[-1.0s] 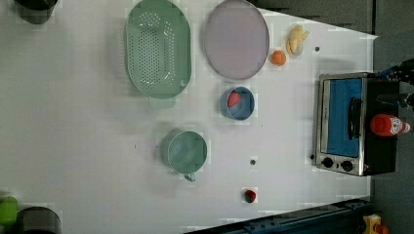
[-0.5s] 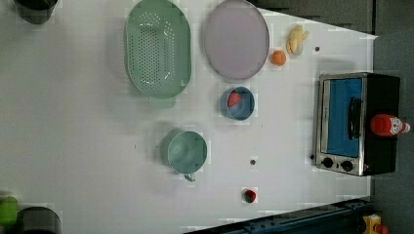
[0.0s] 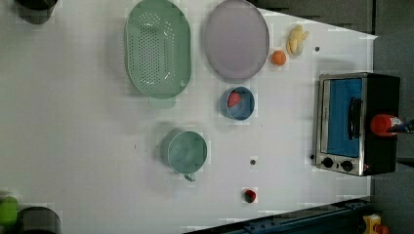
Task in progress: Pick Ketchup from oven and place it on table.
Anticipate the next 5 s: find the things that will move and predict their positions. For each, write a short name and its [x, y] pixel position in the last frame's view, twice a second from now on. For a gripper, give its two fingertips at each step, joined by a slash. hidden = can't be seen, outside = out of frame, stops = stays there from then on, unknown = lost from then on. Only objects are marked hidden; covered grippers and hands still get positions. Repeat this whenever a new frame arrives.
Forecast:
red ketchup bottle: [388, 125] [388, 125] [388, 125] [387, 127] [390, 121] [388, 123] [356, 122] [325, 121] [285, 119] [280, 120] [277, 115]
black robot gripper: [387, 131]/[395, 162] outside [401, 114]/[402, 141] [377, 115]/[382, 142] [384, 112]/[387, 133] [383, 116]/[389, 136] [349, 115]/[356, 136] [315, 114]/[323, 136] [276, 113]/[285, 130] [272, 113]/[280, 132] [305, 92]/[312, 119]

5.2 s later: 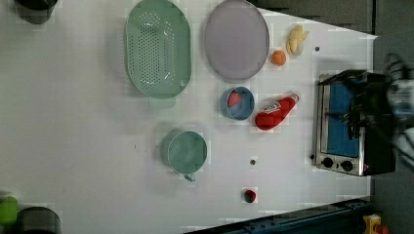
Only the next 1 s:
black robot gripper: [318, 83]/[325, 114] [379, 79]/[380, 118] [384, 85]/[392, 123]

